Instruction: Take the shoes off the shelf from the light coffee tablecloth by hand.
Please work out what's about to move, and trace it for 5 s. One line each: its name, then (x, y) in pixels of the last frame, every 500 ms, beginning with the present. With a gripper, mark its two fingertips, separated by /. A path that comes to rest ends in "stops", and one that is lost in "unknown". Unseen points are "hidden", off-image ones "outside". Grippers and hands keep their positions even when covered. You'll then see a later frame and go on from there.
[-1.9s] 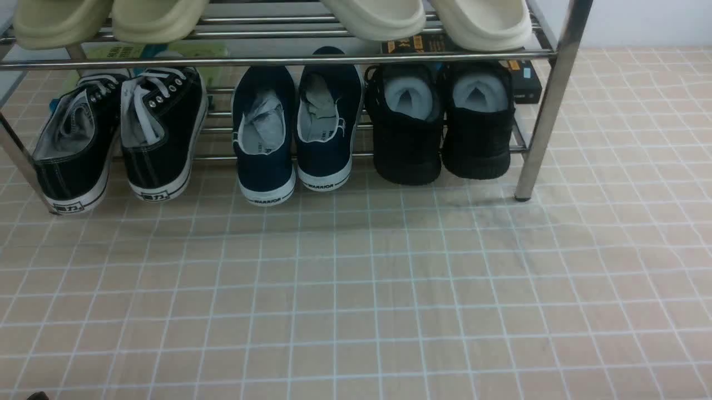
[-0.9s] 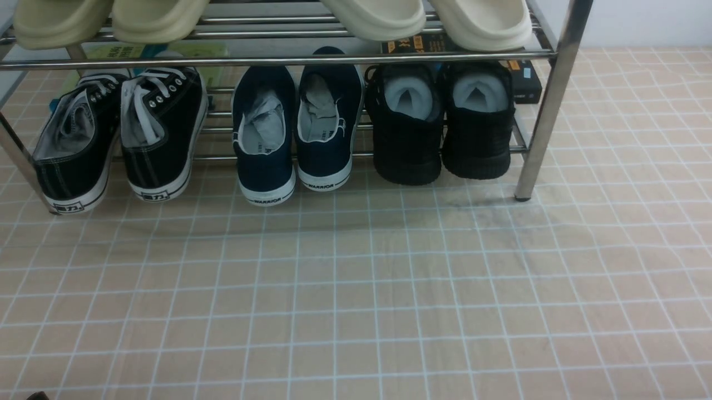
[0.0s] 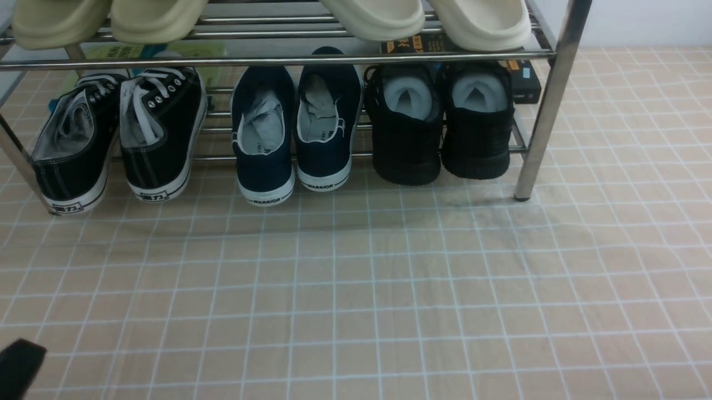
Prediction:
black canvas sneaker with white laces: (79, 140) (79, 140) (79, 140) (79, 140) (81, 140) (46, 155) (35, 197) (46, 254) (53, 290) stops
robot's left gripper: (43, 369)/(44, 364) (25, 383)/(25, 383) outside outside/(23, 123) (30, 170)/(59, 154) outside outside outside outside outside (70, 142)/(104, 128)

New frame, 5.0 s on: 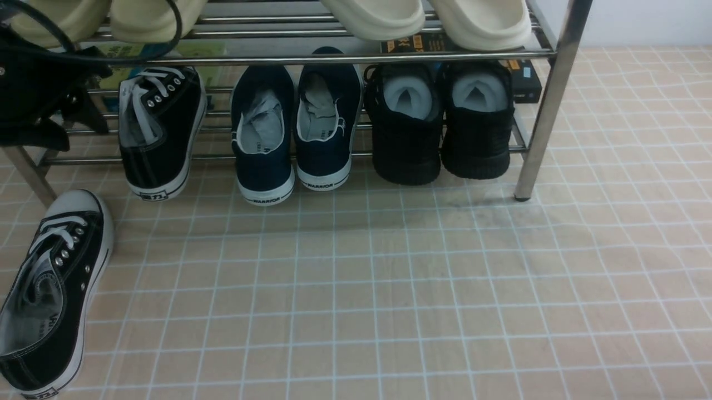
black canvas sneaker with white laces: (161, 129) (155, 157) (148, 186) (144, 214) (149, 242) (154, 263) stops
robot's left gripper: (70, 142)/(104, 128) (111, 148)/(142, 129) (122, 170)/(123, 170) (80, 258)/(83, 257) (100, 276)/(102, 275) (101, 283)/(121, 274) outside/(2, 273) (43, 300)/(44, 300) (27, 331)/(29, 331) outside outside

